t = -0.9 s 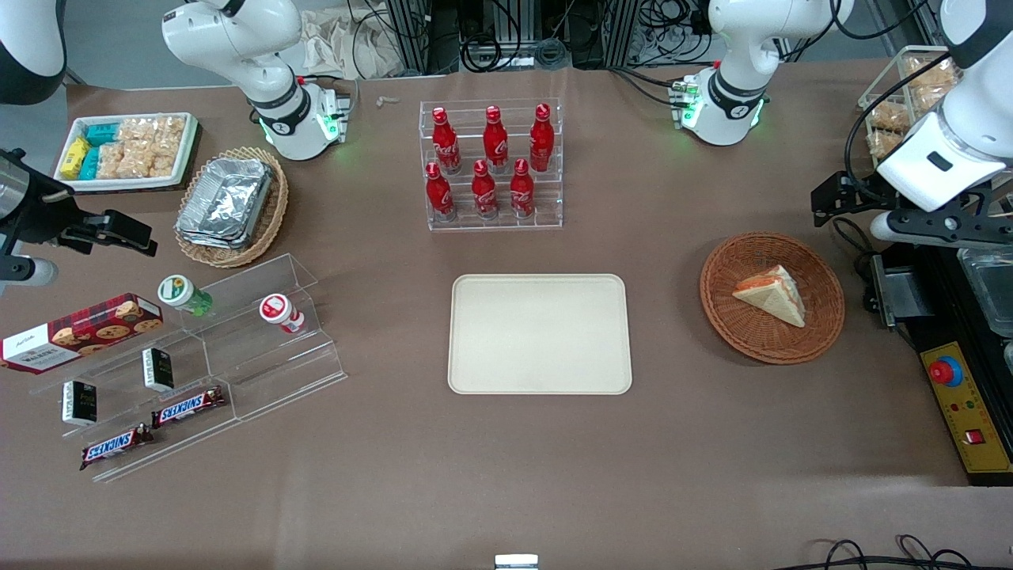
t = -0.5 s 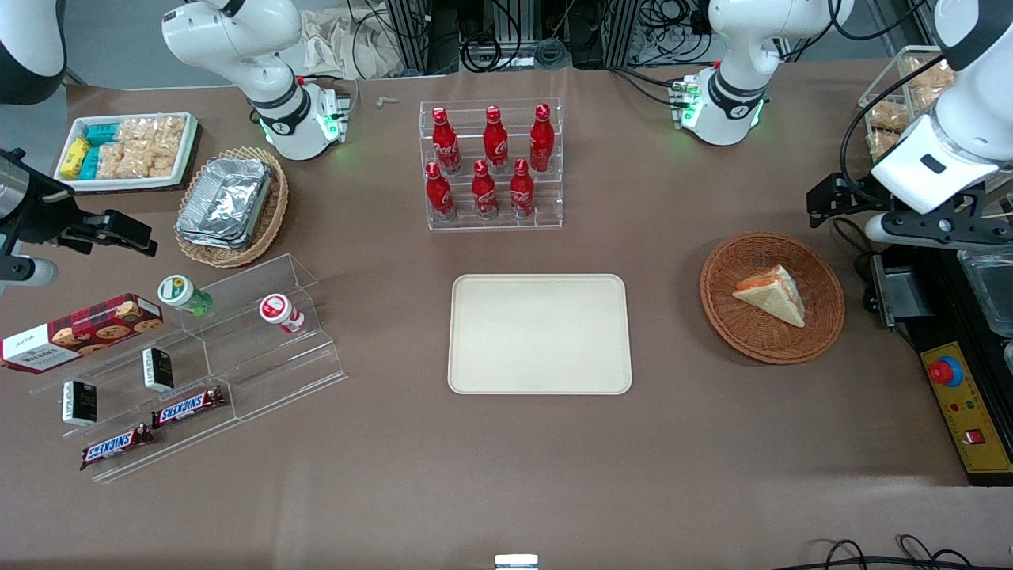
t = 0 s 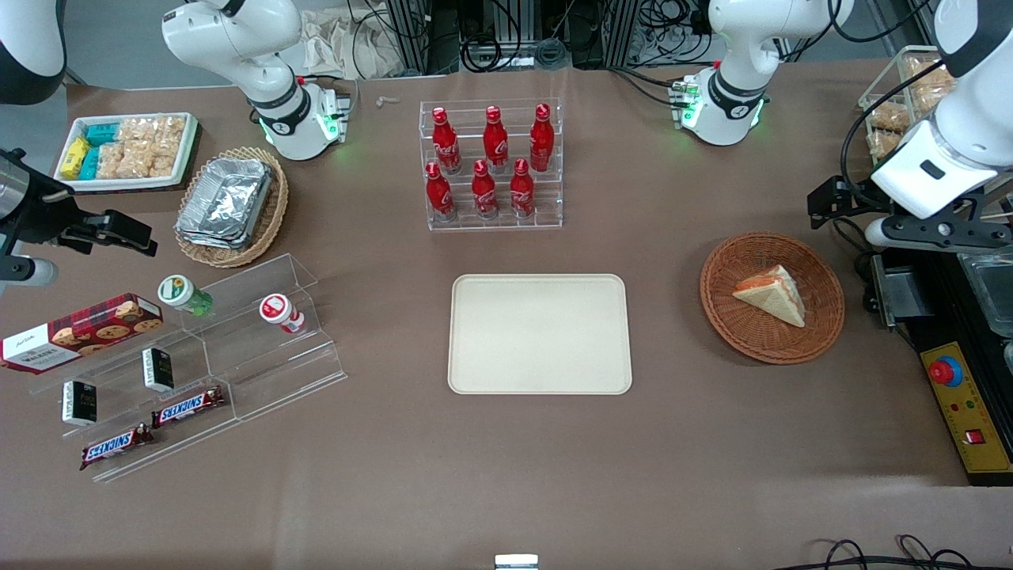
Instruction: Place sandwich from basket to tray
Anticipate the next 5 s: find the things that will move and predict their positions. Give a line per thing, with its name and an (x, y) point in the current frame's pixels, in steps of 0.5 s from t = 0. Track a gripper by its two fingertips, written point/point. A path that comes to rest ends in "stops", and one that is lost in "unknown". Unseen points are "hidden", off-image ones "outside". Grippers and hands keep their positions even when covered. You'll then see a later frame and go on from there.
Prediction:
triangular sandwich: (772, 295) (772, 295) (772, 295) (772, 295) (772, 295) (772, 295) (774, 294) (779, 293) (784, 291) (812, 283) (793, 278)
gripper: (813, 225)/(878, 230) (836, 235)/(894, 222) (829, 260)/(876, 235) (802, 274)/(840, 246) (782, 283)/(811, 251) (772, 298)/(794, 263) (763, 305)/(784, 270) (768, 299)/(779, 280) (779, 294)/(786, 280) (810, 282)/(816, 273) (793, 268)/(803, 263)

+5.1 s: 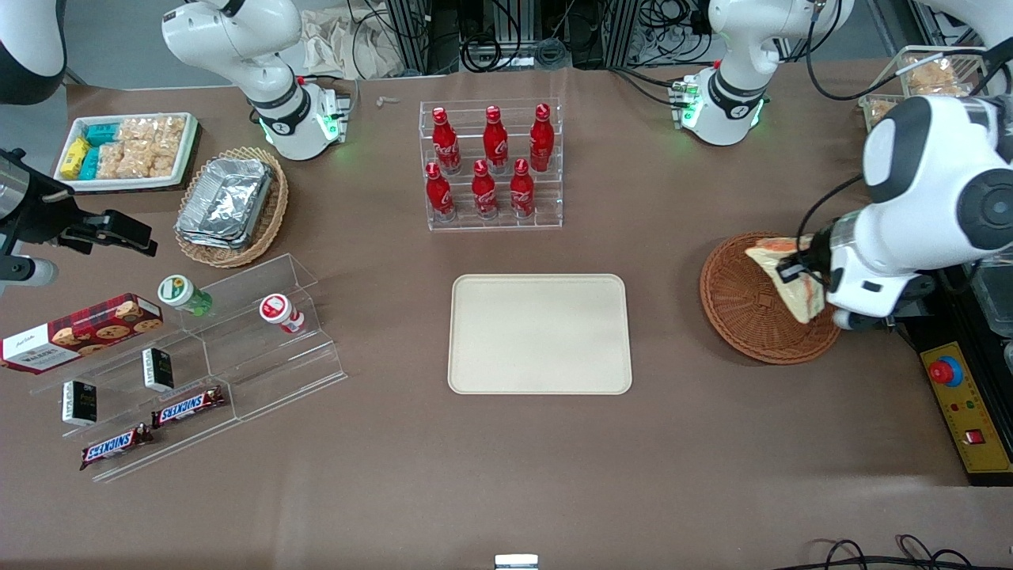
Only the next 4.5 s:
triangular sandwich: (790, 277) (712, 293) (658, 320) (604, 347) stops
gripper: (786, 268)/(796, 262) (706, 282)/(717, 279) (621, 300)/(632, 300) (599, 324)/(608, 324) (599, 329)/(609, 329) (585, 330)/(621, 332) (588, 336)/(637, 335) (634, 323)/(687, 320) (721, 311)/(780, 309) (820, 265)/(885, 268)

